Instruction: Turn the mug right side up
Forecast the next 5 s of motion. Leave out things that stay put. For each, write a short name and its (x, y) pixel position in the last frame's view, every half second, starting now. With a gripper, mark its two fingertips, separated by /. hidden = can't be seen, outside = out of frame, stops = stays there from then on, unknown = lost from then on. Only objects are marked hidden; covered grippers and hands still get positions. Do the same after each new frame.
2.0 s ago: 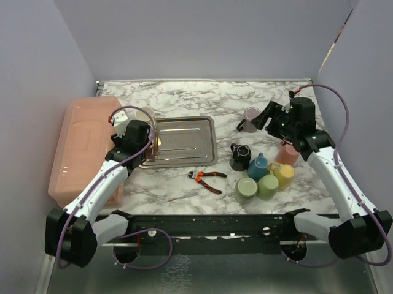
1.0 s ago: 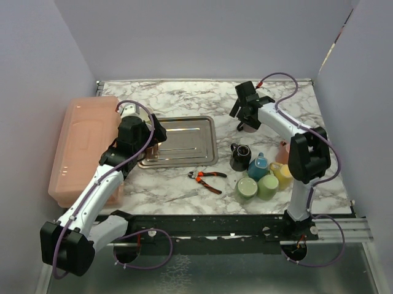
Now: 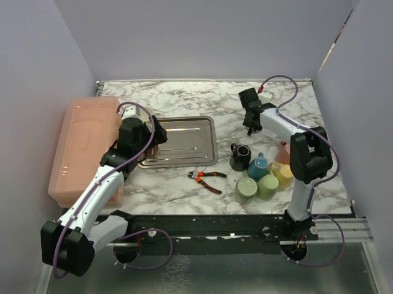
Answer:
mauve mug with black handle: (253, 120) (255, 119) (257, 116) (255, 107) (252, 97) (236, 89) (230, 85) (225, 91) stops
robot's left gripper: (146, 137)/(165, 131) (147, 138)/(166, 132) (147, 140)/(166, 134) (148, 141)/(167, 135) (154, 141)/(173, 136) (178, 125)/(190, 122) (208, 119)/(212, 121) (217, 111)/(214, 113) (225, 110)/(223, 110) (225, 109)/(225, 108) (224, 106)/(223, 106)
robot's right gripper: (251, 125)/(257, 127) (252, 123)/(257, 124) (252, 121)/(256, 122) (253, 122)/(253, 122) (252, 107)/(252, 107) (237, 101)/(238, 101) (232, 101)/(233, 101) (228, 110)/(228, 110) (225, 112)/(225, 111) (225, 110)/(225, 110) (228, 112)/(231, 109)

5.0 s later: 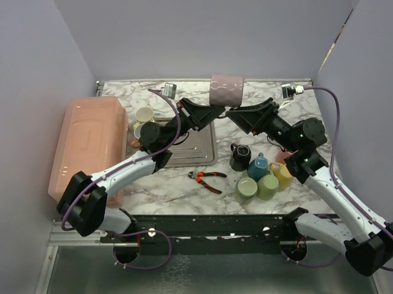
mauve mug with black handle: (226, 91) (208, 95) (171, 143) (162, 151) (154, 156) (152, 157) (151, 157) stops
robot's left gripper: (224, 107)/(224, 107) (204, 108)/(205, 108) (168, 153)/(170, 153) (158, 160)/(160, 160) (154, 165)/(157, 165) (148, 163)/(155, 162) (136, 165)/(147, 162) (131, 165)/(140, 163) (132, 158)/(140, 155) (143, 158)/(145, 157) (138, 162)/(138, 162)
robot's right gripper: (228, 112)/(230, 109) (235, 126)/(242, 126) (236, 137)/(244, 139) (233, 144)/(242, 146) (228, 148)/(237, 151) stops

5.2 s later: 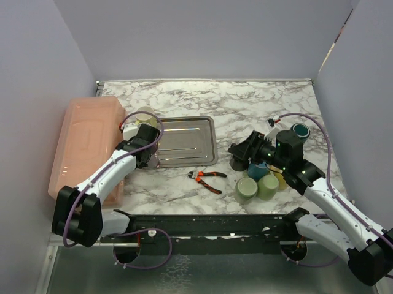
black mug: (240, 157) (240, 157) (240, 157) (240, 157) (240, 157) (235, 158) (230, 159) (229, 159) (228, 159) (228, 157) (228, 155)
robot's left gripper: (134, 161)/(134, 161) (136, 156)/(138, 155) (141, 139)/(161, 134) (148, 136)/(168, 132) (150, 138)/(170, 135) (154, 142)/(173, 139) (161, 144)/(178, 142) (166, 144)/(181, 142) (194, 136)/(207, 134) (211, 127)/(219, 127) (217, 139)/(224, 140)
robot's right gripper: (229, 150)/(237, 152) (232, 150)/(241, 153) (247, 147)/(264, 149) (250, 155)/(265, 155) (239, 143)/(255, 144) (235, 147)/(251, 147) (227, 148)/(234, 147) (235, 146)/(249, 145) (230, 161)/(242, 162) (230, 159)/(236, 160) (236, 157)/(243, 158)

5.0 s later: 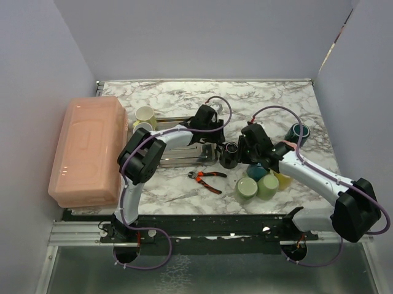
black mug: (228, 155) (231, 146) (234, 139) (235, 139) (237, 137) (239, 136) (239, 135) (238, 130) (239, 111) stops
robot's left gripper: (217, 139)/(223, 140) (212, 141)/(217, 142) (216, 145)/(224, 148) (204, 139)/(214, 140) (192, 136)/(205, 136) (191, 136)/(204, 136) (190, 135)/(203, 135) (186, 135)/(205, 134) (196, 130)/(214, 130) (223, 131)/(232, 134) (239, 132)/(240, 133)
robot's right gripper: (236, 157)/(243, 158) (238, 148)/(245, 149) (239, 144)/(247, 146) (229, 143)/(240, 147) (233, 141)/(238, 143) (235, 141)/(240, 143) (238, 142)/(239, 142) (239, 141)/(240, 141) (237, 120)/(238, 120) (236, 120)/(236, 120) (238, 124)/(239, 124)

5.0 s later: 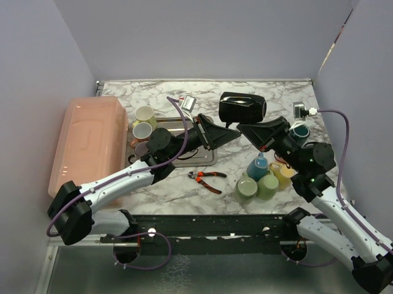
black mug: (242, 109) (244, 111) (247, 113) (254, 111) (228, 109) (200, 117) (182, 119) (167, 119) (165, 117) stops
robot's left gripper: (240, 132)/(240, 132) (239, 130)/(239, 130) (240, 128)/(240, 128) (243, 123)/(244, 124) (224, 119)/(226, 119) (196, 127)/(198, 127) (171, 134)/(173, 133) (168, 131)/(170, 130) (163, 128)/(168, 126) (160, 124)/(178, 120) (161, 129)/(166, 128)
robot's right gripper: (239, 124)/(239, 124) (241, 126)/(241, 126) (242, 130)/(242, 129) (249, 128)/(251, 124) (253, 124)/(259, 126) (253, 123)/(261, 127) (252, 125)/(260, 130) (250, 126)/(259, 130) (248, 126)/(257, 131) (249, 125)/(258, 129) (245, 127)/(254, 131)

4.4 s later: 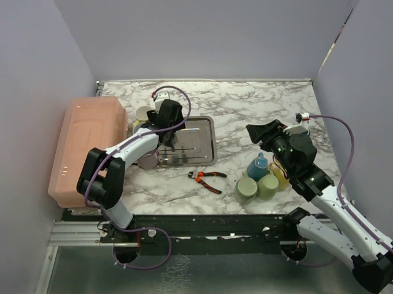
robot's left gripper: (161, 126)/(178, 122) (160, 128)/(166, 126) (167, 136)/(171, 135) (170, 132)/(175, 131) (170, 127)/(178, 125) (170, 128)/(177, 126) (171, 128)/(177, 126) (175, 126)/(179, 125) (183, 123)/(185, 122) (180, 119)/(182, 118) (187, 117)/(191, 116)

